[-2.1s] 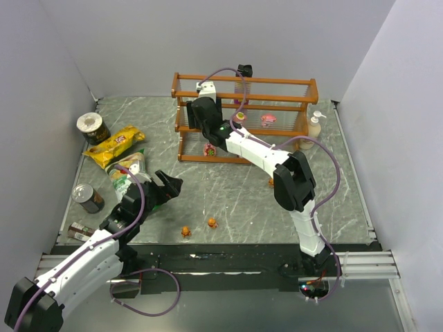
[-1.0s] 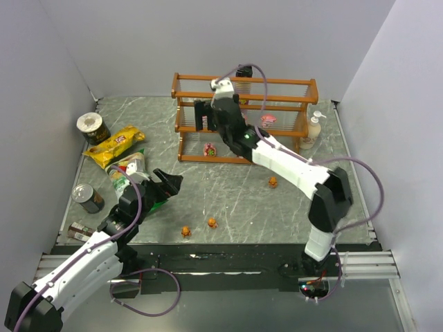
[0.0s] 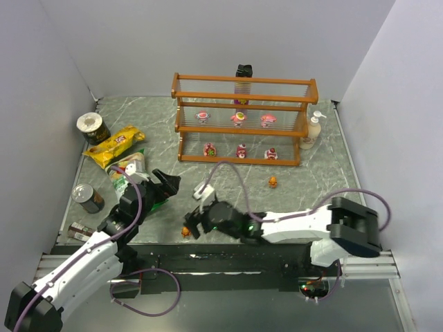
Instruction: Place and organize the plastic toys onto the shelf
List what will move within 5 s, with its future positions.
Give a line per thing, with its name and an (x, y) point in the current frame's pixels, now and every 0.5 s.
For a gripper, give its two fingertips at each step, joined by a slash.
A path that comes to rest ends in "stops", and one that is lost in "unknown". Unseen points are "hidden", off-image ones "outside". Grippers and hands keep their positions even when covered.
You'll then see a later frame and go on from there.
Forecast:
robot's right gripper: (184, 222)/(199, 207) (175, 222)/(192, 215) (178, 231)/(194, 225) (177, 230)/(189, 226) (179, 231)/(188, 227) (181, 230)/(187, 228) (192, 203)/(198, 200) (229, 138)/(236, 137) (253, 103)/(260, 102) (266, 91)/(272, 89) (265, 85)/(272, 84)

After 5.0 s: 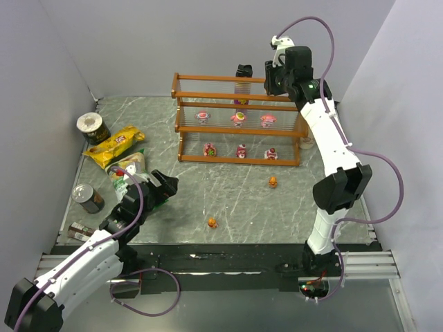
robot's right gripper: (265, 85)/(272, 84) (267, 86)/(273, 85) (267, 85)/(274, 83) (263, 89)/(277, 86) (263, 88)/(285, 83) (265, 113)/(287, 109) (224, 173)/(239, 158) (206, 222)/(211, 205) (203, 227)/(207, 211) (206, 227)/(210, 216) (208, 218)/(210, 215)

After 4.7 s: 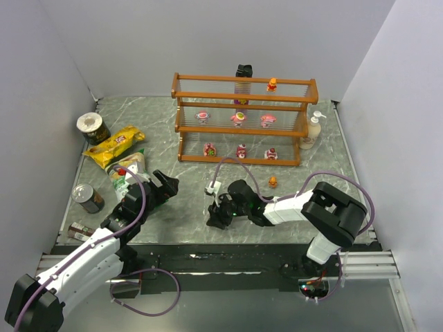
orange bear toy: hidden (213, 220) hidden hidden hidden hidden hidden hidden hidden hidden (241, 86)
robot's right gripper: (206, 224)/(209, 217) (209, 211)/(212, 207) (210, 152)/(215, 149) (240, 95)/(246, 95) (237, 88)/(243, 87) (240, 84)/(246, 84) (238, 82)/(244, 82) (237, 82)/(246, 83) (232, 84)/(247, 84) (233, 79)/(251, 79) (252, 100)/(272, 100)

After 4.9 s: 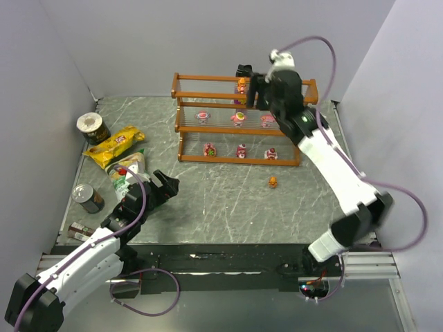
orange bear toy: (273, 183) (273, 183) (273, 183) hidden (273, 183) hidden hidden (228, 99) hidden hidden hidden
robot's right gripper: (248, 94)/(268, 93) (262, 155)/(281, 156) (263, 177)/(280, 179) (264, 178)/(277, 180) (270, 178)/(275, 179) (261, 165)/(267, 166) (242, 128)/(247, 128) (225, 92)/(231, 91) (218, 90)/(223, 89) (217, 87)/(223, 86) (215, 86)/(221, 85)

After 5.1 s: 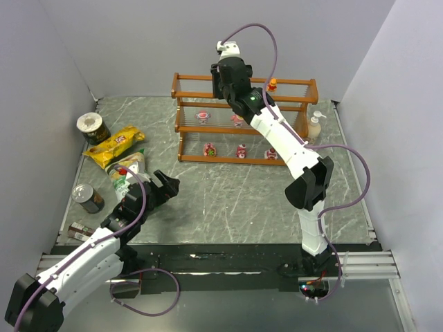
robot's right gripper: (215, 85)/(220, 85) (216, 83)/(223, 83) (217, 83)/(224, 82) (213, 80)/(219, 79) (204, 80)/(210, 79) (199, 80)/(205, 79) (197, 80)/(205, 79) (194, 85)/(210, 82) (191, 87)/(212, 82) (200, 82)/(226, 77) (252, 135)/(278, 133)

